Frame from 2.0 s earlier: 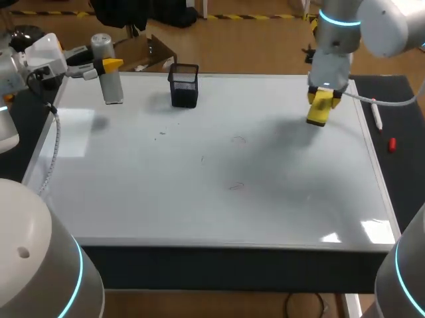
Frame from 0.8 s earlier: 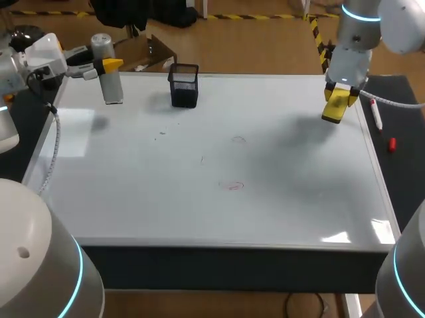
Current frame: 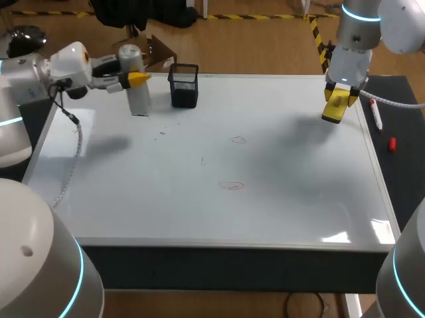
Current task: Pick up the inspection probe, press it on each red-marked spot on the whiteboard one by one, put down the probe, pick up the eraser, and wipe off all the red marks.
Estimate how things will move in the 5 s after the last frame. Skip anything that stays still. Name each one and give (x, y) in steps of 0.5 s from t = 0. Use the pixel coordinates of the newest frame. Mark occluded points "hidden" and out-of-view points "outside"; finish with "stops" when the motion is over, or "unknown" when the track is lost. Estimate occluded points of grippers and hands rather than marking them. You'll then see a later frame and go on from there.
grey cylindrical inspection probe: (135, 81) (177, 98) (210, 102) (238, 107) (243, 110) (244, 112) (244, 111) (243, 108) (216, 100) (182, 90) (144, 87)
robot's left gripper: (143, 65) (186, 83) (225, 89) (250, 92) (254, 96) (256, 99) (253, 101) (254, 98) (242, 79) (195, 70) (145, 71)

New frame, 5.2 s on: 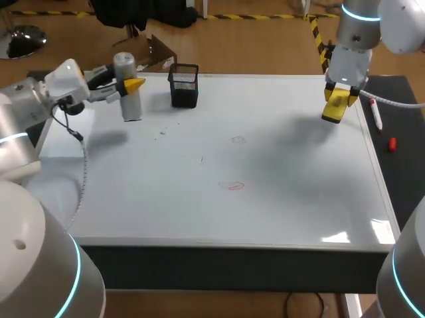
grey cylindrical inspection probe: (128, 87) (115, 89) stops
yellow whiteboard eraser: (337, 105) (337, 105) (329, 107) (290, 119) (252, 131) (227, 136) (228, 136) (240, 134) (254, 134) (261, 126) (267, 116)
robot's left gripper: (133, 70) (119, 72) stops
robot's right gripper: (340, 101) (340, 101) (334, 99) (295, 108) (252, 125) (226, 132) (226, 132) (239, 131) (255, 131) (253, 124) (265, 110)

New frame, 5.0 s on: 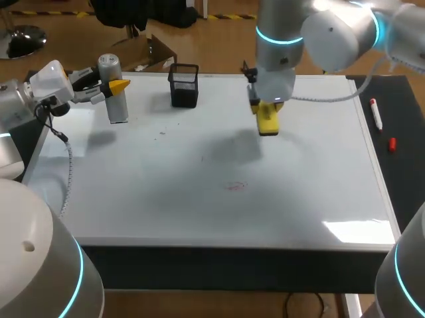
grey cylindrical inspection probe: (114, 89) (114, 89) (114, 89) (114, 89) (116, 91) (135, 101) (175, 122) (216, 142) (225, 149) (232, 155) (228, 155)
yellow whiteboard eraser: (267, 116) (288, 110) (309, 103) (325, 98) stops
robot's left gripper: (119, 72) (119, 72) (119, 72) (119, 72) (119, 72) (140, 86) (186, 111) (225, 127) (241, 139) (243, 144) (237, 146)
robot's right gripper: (265, 110) (305, 98) (324, 95) stops

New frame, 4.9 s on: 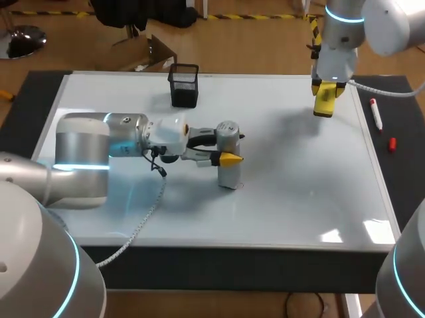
grey cylindrical inspection probe: (228, 155) (228, 155) (224, 142) (186, 124) (147, 106) (118, 97) (113, 97) stops
yellow whiteboard eraser: (325, 98) (325, 98) (325, 98) (325, 98) (325, 98) (325, 98) (325, 98) (311, 106) (281, 126) (246, 148) (223, 167)
robot's left gripper: (238, 146) (237, 145) (233, 131) (196, 105) (150, 88) (122, 83) (116, 83) stops
robot's right gripper: (327, 93) (327, 93) (327, 93) (327, 93) (327, 93) (327, 93) (327, 93) (316, 98) (279, 121) (244, 142) (220, 159)

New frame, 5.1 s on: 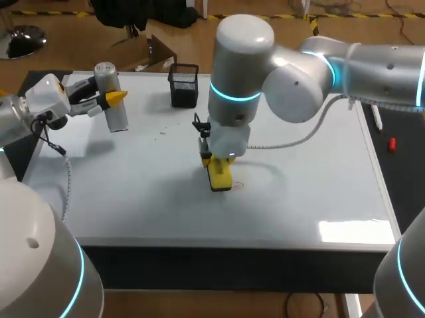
yellow whiteboard eraser: (219, 171) (217, 182) (223, 182) (236, 179) (248, 177) (253, 168) (261, 150) (269, 132) (276, 118) (281, 108) (275, 99)
robot's right gripper: (218, 163) (216, 174) (221, 175) (237, 170) (248, 169) (248, 162) (240, 153) (258, 127) (289, 110) (296, 101) (274, 93)

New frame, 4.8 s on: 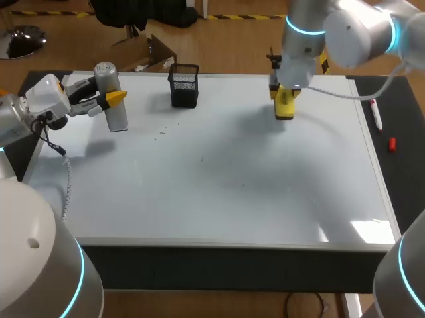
yellow whiteboard eraser: (284, 101) (262, 96) (253, 95) (247, 96) (242, 96) stops
robot's right gripper: (285, 96) (260, 91) (247, 89) (243, 91) (246, 84) (260, 69) (276, 53) (286, 46) (299, 51) (304, 56) (304, 55)

